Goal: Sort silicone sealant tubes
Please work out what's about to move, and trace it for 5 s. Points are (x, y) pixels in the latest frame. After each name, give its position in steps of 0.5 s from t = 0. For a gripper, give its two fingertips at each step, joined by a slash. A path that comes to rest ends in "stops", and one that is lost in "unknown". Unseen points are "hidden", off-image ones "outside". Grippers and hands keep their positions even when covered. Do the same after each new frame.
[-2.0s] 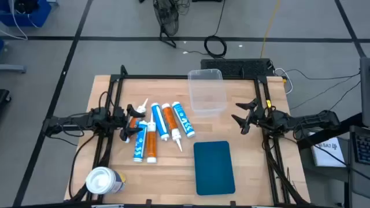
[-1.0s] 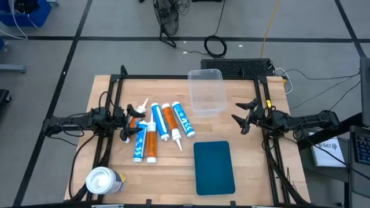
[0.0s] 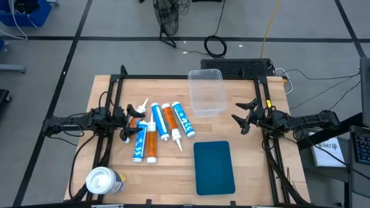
robot's right gripper: (231, 116)/(234, 106) (231, 116)/(234, 106) (231, 116)/(234, 106) (231, 116)/(234, 106) (231, 116)/(234, 106) (231, 115)/(235, 105) (232, 114)/(235, 105) (235, 126)/(234, 115) (240, 139)/(235, 127) (188, 140)/(188, 128) (177, 127)/(182, 118)

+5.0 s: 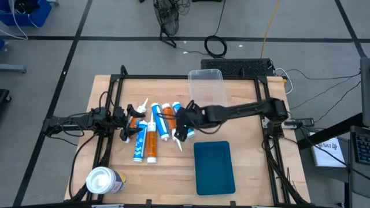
blue sealant tube: (183, 120) (183, 120) (183, 120) (181, 121) (180, 122) (179, 123) (178, 122) (178, 114) (183, 96) (194, 80) (208, 75)
blue sealant tube: (160, 121) (160, 121) (160, 121) (159, 122) (156, 123) (154, 125) (151, 127) (151, 127) (152, 126) stops
blue sealant tube: (140, 141) (140, 141) (140, 141) (140, 141) (138, 142) (136, 142) (133, 143) (133, 143) (135, 142) stops
orange sealant tube with nozzle: (172, 125) (172, 125) (172, 125) (171, 126) (168, 127) (166, 128) (164, 130) (163, 130) (165, 129) (168, 127) (172, 124)
orange sealant tube with nozzle: (134, 122) (134, 122) (134, 122) (133, 122) (129, 120) stops
robot's right gripper: (177, 127)/(182, 118) (180, 129)/(186, 120) (185, 126)/(191, 119) (181, 134)/(187, 127) (180, 135)/(186, 127) (182, 133)/(186, 127) (182, 133)/(186, 127) (181, 123)/(186, 116) (183, 105)/(189, 99) (195, 87)/(202, 84) (207, 84)/(214, 81)

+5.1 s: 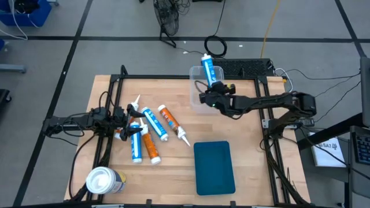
blue sealant tube: (210, 75) (212, 77) (206, 92) (205, 95) stops
orange sealant tube with nozzle: (173, 123) (176, 122) (179, 120) (182, 117) (185, 115) (188, 113) stops
robot's left gripper: (147, 116)/(144, 129) (147, 116)/(144, 129) (147, 116)/(144, 129) (147, 116)/(144, 129) (147, 116)/(144, 129) (147, 116)/(144, 129) (147, 116)/(144, 129) (147, 116)/(144, 129) (146, 116)/(144, 128) (146, 114)/(145, 127) (146, 106)/(148, 117)
robot's right gripper: (208, 84)/(215, 82) (208, 87)/(215, 85) (207, 88)/(216, 85) (203, 87)/(212, 84) (194, 91)/(202, 86) (188, 102)/(192, 95) (187, 111)/(190, 101) (187, 118)/(188, 108) (201, 125)/(201, 114) (223, 118)/(225, 108) (229, 119)/(230, 109)

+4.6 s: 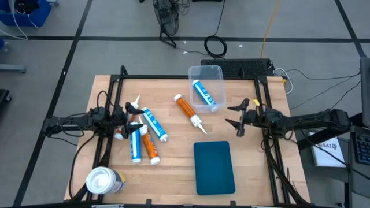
orange sealant tube with nozzle: (189, 113) (189, 113) (189, 113) (189, 113) (189, 113) (189, 115) (191, 124) (192, 127) (192, 129) (192, 128) (191, 126)
robot's left gripper: (146, 112)/(145, 124) (148, 106)/(151, 117) (171, 99)/(172, 112) (186, 101)/(182, 112) (184, 101)/(179, 112) (175, 117)/(172, 128) (180, 124)/(179, 136) (181, 125)/(180, 137) (184, 125)/(183, 138) (184, 123)/(184, 135) (183, 124)/(182, 133)

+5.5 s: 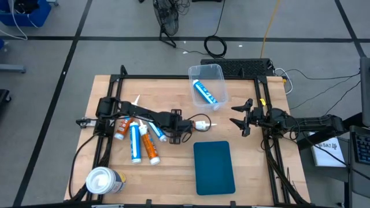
orange sealant tube with nozzle: (190, 125) (191, 118) (183, 116) (186, 114) (190, 114) (192, 115) (193, 117) (198, 125) (203, 146) (205, 163) (205, 169)
robot's left gripper: (179, 122)/(179, 129) (180, 114)/(181, 123) (182, 117)/(181, 126) (186, 118)/(185, 127) (192, 120)/(191, 128) (192, 119)/(191, 127) (192, 120)/(191, 128) (190, 117)/(188, 131) (185, 108)/(185, 121) (183, 103)/(185, 115) (182, 103)/(185, 115)
robot's right gripper: (229, 119)/(231, 109) (229, 117)/(231, 108) (230, 111)/(232, 103) (217, 115)/(219, 106) (202, 120)/(202, 109) (188, 122)/(188, 110) (186, 121)/(185, 113) (190, 123)/(190, 115) (199, 153)/(196, 146) (198, 169)/(197, 161) (199, 175)/(198, 168)

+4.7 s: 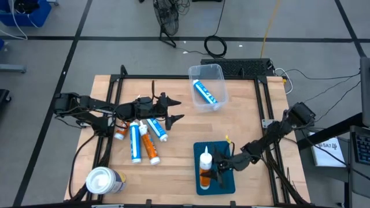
teal tray: (214, 168) (214, 168) (214, 170) (214, 170) (214, 170) (209, 171) (205, 172) stops
robot's left gripper: (182, 103)/(185, 115) (182, 103)/(185, 115) (182, 104)/(185, 115) (182, 104)/(185, 115) (181, 105)/(184, 116) (181, 105)/(184, 116) (181, 106)/(184, 117) (158, 115)/(163, 125) (125, 109)/(135, 114) (124, 113)/(134, 117) (128, 120)/(136, 123)
robot's right gripper: (199, 175)/(198, 167) (199, 176)/(198, 167) (199, 178)/(198, 165) (196, 173)/(195, 160) (196, 172)/(195, 158) (198, 172)/(197, 156) (197, 164)/(198, 148) (200, 146)/(206, 132) (198, 147)/(202, 132) stops

